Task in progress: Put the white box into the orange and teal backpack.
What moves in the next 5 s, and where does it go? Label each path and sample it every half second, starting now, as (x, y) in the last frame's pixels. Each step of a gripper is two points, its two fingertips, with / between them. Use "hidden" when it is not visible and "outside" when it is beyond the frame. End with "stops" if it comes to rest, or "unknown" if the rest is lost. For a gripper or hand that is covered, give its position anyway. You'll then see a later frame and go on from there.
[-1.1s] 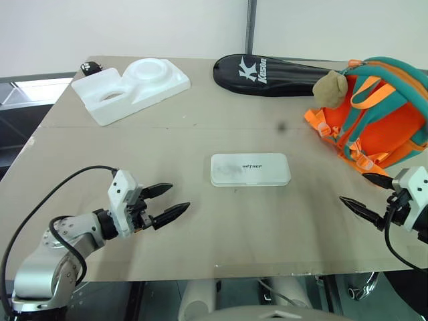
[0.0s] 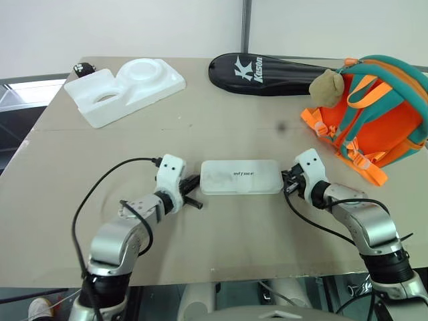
white rectangular box: (241, 177) (233, 184) (226, 187) (229, 187) (233, 172) (229, 151) (189, 122) (157, 114) (191, 116) (212, 130) (227, 143)
orange and teal backpack: (379, 114) (379, 114) (379, 114) (379, 114) (379, 114) (373, 113) (336, 112) (286, 123) (295, 126) (299, 129) (294, 133)
beige plush keychain: (330, 90) (330, 90) (330, 90) (330, 90) (332, 89) (327, 86) (286, 89) (240, 130) (249, 140) (269, 157) (276, 176)
left gripper: (211, 179)/(207, 177) (209, 183)/(206, 184) (211, 182)/(208, 187) (221, 188)/(218, 191) (226, 172)/(223, 175) (224, 152)/(221, 155) (189, 125)/(187, 129) (158, 121)/(157, 126) (188, 128)/(185, 131) (202, 143)/(199, 141) (211, 155)/(209, 149)
right gripper: (272, 178)/(274, 175) (267, 180)/(269, 177) (263, 179)/(265, 177) (270, 177)/(270, 174) (312, 142)/(316, 135) (337, 108)/(339, 102) (289, 91)/(292, 91) (265, 139)/(269, 139) (277, 139)/(281, 139) (279, 130)/(283, 130) (289, 141)/(292, 140)

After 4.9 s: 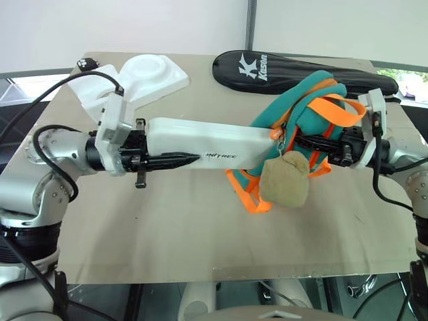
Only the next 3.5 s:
white rectangular box: (217, 144) (270, 137) hidden hidden hidden hidden hidden hidden
orange and teal backpack: (294, 132) (294, 137) (276, 134) (284, 132) (281, 131) (285, 124) (288, 119) (288, 119)
beige plush keychain: (285, 179) (240, 163) (205, 147) (241, 151) (257, 148) (236, 144) (220, 146) (211, 143)
left gripper: (201, 157)/(199, 152) (253, 146)/(250, 139) (235, 136)/(233, 128) (229, 154)/(224, 158) (255, 150)/(251, 154) (234, 143)/(230, 148) (220, 145)/(217, 149) (211, 144)/(209, 148)
right gripper: (292, 138)/(296, 138) (276, 152)/(280, 148) (271, 148)/(274, 147) (270, 143)/(273, 142) (270, 142)/(274, 140) (286, 125)/(289, 123) (305, 113)/(308, 111) (308, 112)/(310, 110)

